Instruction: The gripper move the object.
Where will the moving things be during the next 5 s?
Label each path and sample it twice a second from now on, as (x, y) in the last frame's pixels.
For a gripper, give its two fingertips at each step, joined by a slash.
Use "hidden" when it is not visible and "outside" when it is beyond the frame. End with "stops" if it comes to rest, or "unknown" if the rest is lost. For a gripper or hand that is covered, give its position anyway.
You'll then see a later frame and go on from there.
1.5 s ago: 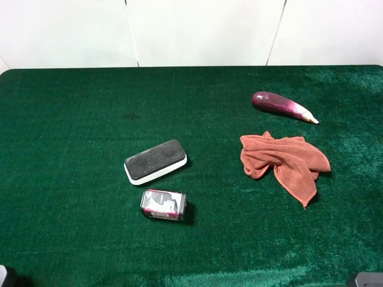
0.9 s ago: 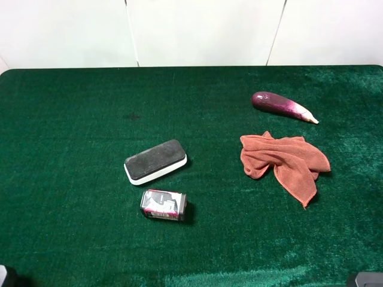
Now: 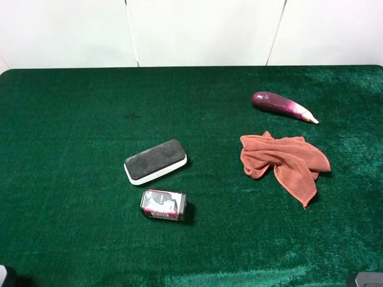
black robot gripper: outside outside outside (149, 74)/(156, 70) (208, 77)/(216, 75) (240, 94)/(250, 70) (254, 105)/(268, 72) (260, 117)/(274, 82) (266, 119)/(277, 86) (266, 121)/(276, 89) (265, 121)/(274, 90)

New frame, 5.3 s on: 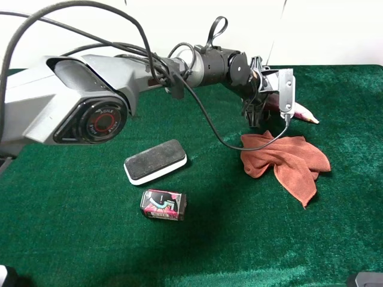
purple and white eggplant: (282, 106) (284, 106) (283, 106) (285, 102) (287, 87) (263, 74) (222, 65) (168, 68) (151, 90) (145, 108) (143, 113)
black robot gripper: (264, 119)/(272, 93) (263, 115)/(269, 96) (263, 115)/(269, 96) (263, 110)/(269, 90) (262, 94)/(268, 74) (237, 81)/(241, 61) (196, 74)/(197, 55) (143, 84)/(139, 64) (130, 104)/(126, 85) (127, 120)/(122, 102) (125, 125)/(121, 108)

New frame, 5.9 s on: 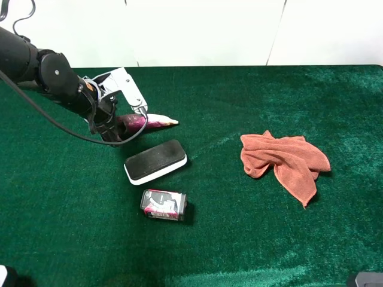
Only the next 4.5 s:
black robot gripper: (123, 135)/(119, 118) (112, 122)/(111, 106) (101, 109)/(103, 95) (90, 96)/(95, 83) outside outside outside outside outside outside

